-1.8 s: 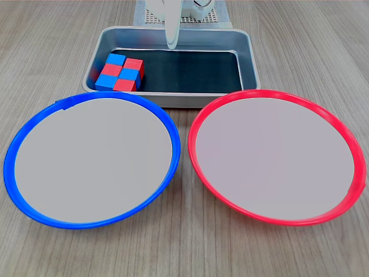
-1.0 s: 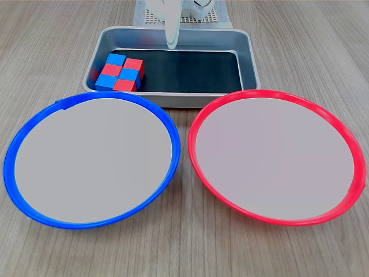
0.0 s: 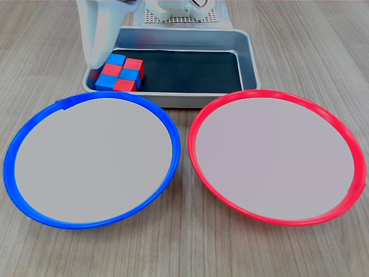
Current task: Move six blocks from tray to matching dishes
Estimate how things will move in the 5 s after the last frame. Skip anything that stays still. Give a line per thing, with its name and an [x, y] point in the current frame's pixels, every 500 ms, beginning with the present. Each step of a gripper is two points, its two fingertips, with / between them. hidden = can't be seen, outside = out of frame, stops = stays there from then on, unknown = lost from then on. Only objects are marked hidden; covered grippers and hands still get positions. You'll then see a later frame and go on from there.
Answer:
red block: [125, 90] [125, 90] [125, 90] [131, 89] [131, 89] [131, 89] [131, 89] [167, 60] [211, 65] [243, 108] [276, 150]
blue block: [129, 80] [129, 80] [129, 80] [148, 72] [155, 67] [160, 64] stops
red block: [134, 69] [134, 69] [134, 70] [145, 59] [147, 57] stops
blue block: [107, 86] [107, 86] [110, 83] [126, 66] stops
red block: [112, 75] [112, 75] [115, 71] [127, 56] stops
blue block: [116, 65] [116, 65] [118, 61] [134, 46] hidden hidden [132, 47] stops
white robot gripper: [91, 67]/[95, 68] [91, 81]/[98, 82] [103, 88]/[110, 89] [134, 70]/[141, 71] [118, 76]/[136, 81] [107, 81]/[135, 90] [114, 87]/[144, 93] [153, 63]/[181, 69] [170, 48]/[198, 53] [155, 51]/[186, 55] [141, 55]/[175, 57]

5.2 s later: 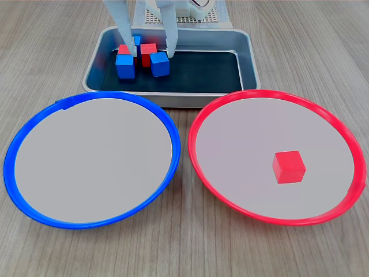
blue block: [160, 64] [160, 64] [160, 64] [193, 68] [67, 168] [82, 177] stops
red block: [149, 55] [149, 55] [149, 55] [149, 55] [149, 55] [149, 55] [149, 55] [149, 55] [189, 57] [258, 163] [258, 164]
white robot gripper: [135, 56]/[170, 57] [144, 58]/[178, 57] [149, 63]/[171, 65] [182, 60]/[196, 69] [89, 102]/[82, 122] [128, 39]/[128, 44] [155, 38]/[160, 50] [148, 48]/[153, 61] [183, 51]/[190, 60] [246, 102]/[294, 114] [195, 84]/[236, 95]

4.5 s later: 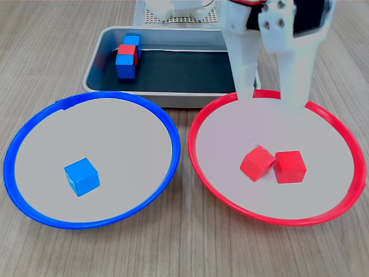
blue block: [126, 66] [126, 66] [126, 66] [125, 66] [129, 72] [124, 111] [105, 156] stops
red block: [127, 56] [127, 56] [127, 56] [127, 56] [127, 56] hidden [127, 56] [127, 56] [126, 56] [164, 58] [235, 81]
white robot gripper: [246, 102]/[294, 114] [195, 84]/[236, 95] [144, 67]/[179, 75] [113, 60]/[140, 66] [118, 69]/[135, 77] [115, 82]/[125, 92] [105, 69]/[125, 73] [113, 36]/[145, 41] [112, 49]/[141, 54] [151, 59]/[176, 66] [192, 50]/[217, 58]

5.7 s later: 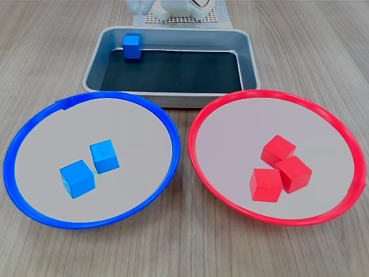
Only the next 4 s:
blue block: [132, 47] [131, 47] [131, 47] [130, 48] [128, 63] [111, 121] [94, 178] [91, 190] [91, 190]
white robot gripper: [135, 13]/[144, 14] [129, 25]/[144, 27] [123, 37]/[144, 39] [119, 47]/[143, 51] [127, 50]/[143, 58] [147, 44]/[157, 47] [168, 38]/[171, 36] [170, 43]/[169, 37] [172, 48]/[171, 44]

